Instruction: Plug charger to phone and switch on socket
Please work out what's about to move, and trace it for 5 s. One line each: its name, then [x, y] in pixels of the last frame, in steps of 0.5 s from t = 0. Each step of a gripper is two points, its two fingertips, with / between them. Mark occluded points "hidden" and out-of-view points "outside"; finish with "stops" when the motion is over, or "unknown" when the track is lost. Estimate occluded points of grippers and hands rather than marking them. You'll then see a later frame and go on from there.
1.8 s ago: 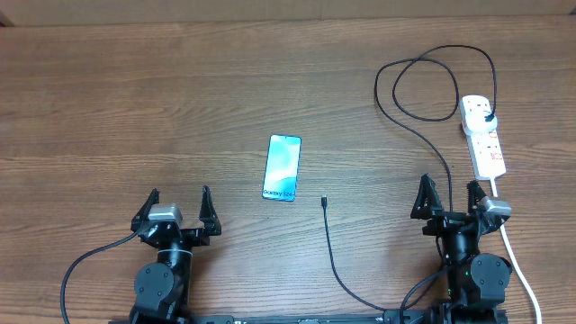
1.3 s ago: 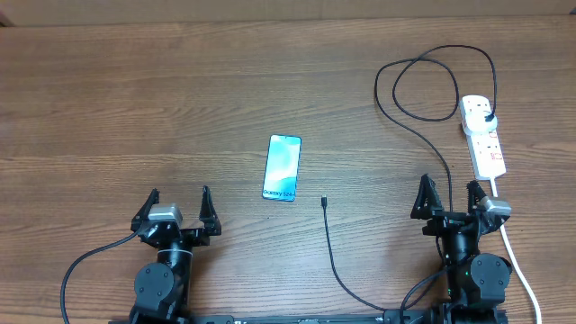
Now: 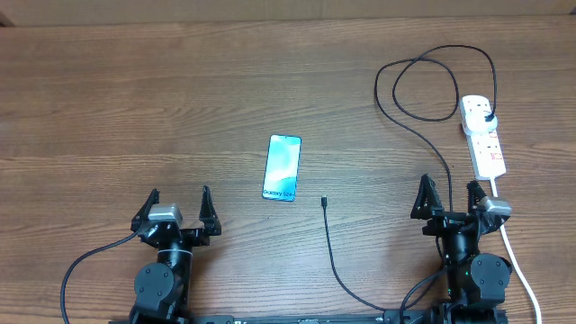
robot's left gripper: [159, 191]/[206, 188] [159, 191]/[206, 188] [164, 185]/[213, 187] [117, 164]/[186, 175] [183, 108]/[238, 110] [244, 127]/[245, 127] [261, 145]/[297, 146] [263, 148]/[301, 150] [269, 132]/[315, 138] [265, 138]/[311, 142] [263, 151]/[306, 155]

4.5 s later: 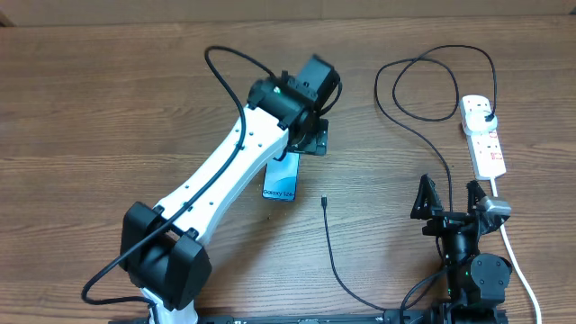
robot's left gripper: [265, 138]/[311, 142] [263, 151]/[306, 155] [250, 146]/[293, 146] [254, 173]/[294, 173] [258, 166]/[298, 168] [259, 140]/[300, 142] [260, 161]/[300, 163] [260, 168]/[299, 169] [261, 169]/[300, 169] [262, 164]/[301, 166] [251, 162]/[290, 162]

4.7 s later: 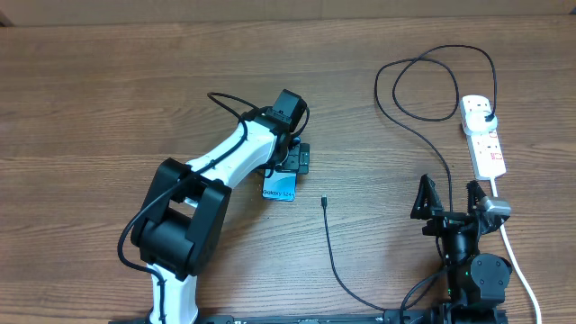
Galaxy smartphone with blue screen: [282, 167] [272, 167] [275, 167] [279, 168] [280, 169] [273, 168] [265, 166] stops
robot's left gripper: [260, 164]/[299, 165] [248, 162]/[287, 161] [255, 167]/[294, 165] [263, 167]/[302, 167] [262, 167]/[298, 169] [244, 170]/[284, 172] [247, 163]/[286, 162] [245, 166]/[284, 167] [247, 163]/[285, 165] stops

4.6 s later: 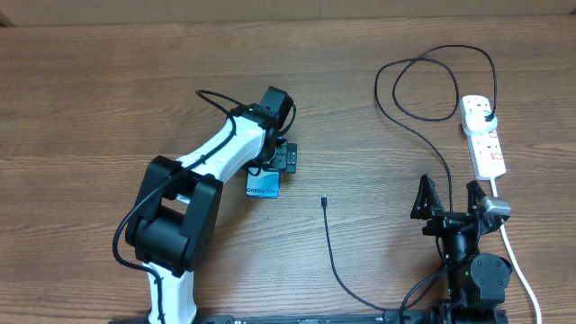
robot's right gripper: [426, 178]/[469, 183] [426, 178]/[469, 183] [426, 178]/[469, 183] [426, 178]/[469, 183] [426, 178]/[469, 183] [426, 178]/[469, 183] [426, 178]/[469, 183] [415, 180]/[454, 181] [411, 170]/[449, 172] [382, 144]/[409, 151] [350, 160]/[377, 168]

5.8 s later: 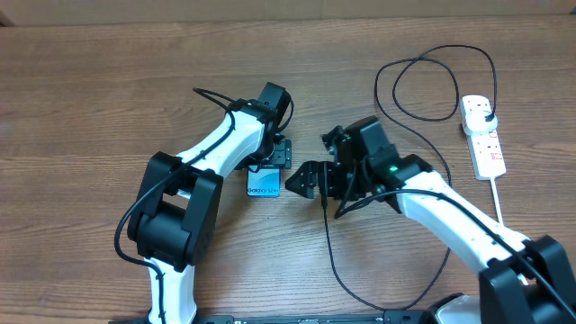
Galaxy smartphone with blue screen: [265, 165] [269, 164] [273, 162] [275, 161] [278, 160] [278, 160] [280, 156] [282, 130] [280, 107] [277, 106] [279, 101]
robot's left gripper: [249, 164]/[281, 164] [251, 164]/[282, 162] [264, 165]/[293, 161] [266, 164]/[294, 158] [267, 164]/[295, 158] [265, 165]/[300, 157] [270, 164]/[303, 157] [296, 134]/[308, 127] [292, 117]/[291, 113] [284, 105]/[283, 103] [288, 97]/[288, 92]
robot's right gripper: [288, 187]/[319, 189] [276, 182]/[304, 189] [271, 182]/[283, 186] [271, 177]/[282, 181] [271, 174]/[279, 177] [272, 175]/[277, 176] [279, 174]/[279, 174] [283, 145]/[283, 145] [279, 130]/[279, 130] stops

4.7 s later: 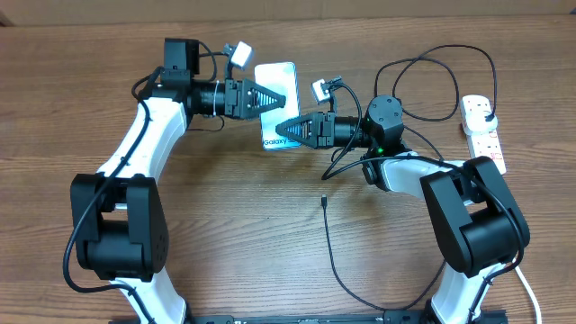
Galaxy smartphone with blue screen: [277, 105] [281, 98] [281, 95] [281, 93] [282, 92] [287, 107] [263, 141] [246, 151] [243, 150] [240, 139] [237, 134]
robot's left gripper: [285, 103]/[284, 100] [291, 92]/[292, 88] [292, 88]/[293, 85] [292, 86]/[293, 85] [293, 85]/[294, 85] [297, 96]/[298, 96] [272, 139]/[273, 139] [246, 146]/[247, 146] [249, 146]/[249, 145] [244, 128]/[245, 128] [241, 130]/[241, 130]
robot's right gripper: [279, 129]/[279, 129] [280, 123]/[280, 123] [280, 120]/[280, 120] [280, 118]/[280, 118] [280, 116]/[280, 116] [279, 116]/[279, 120] [282, 129]/[288, 141] [294, 154]/[310, 168] [315, 159]/[349, 171] [338, 180]/[366, 180] [325, 226]/[354, 218]

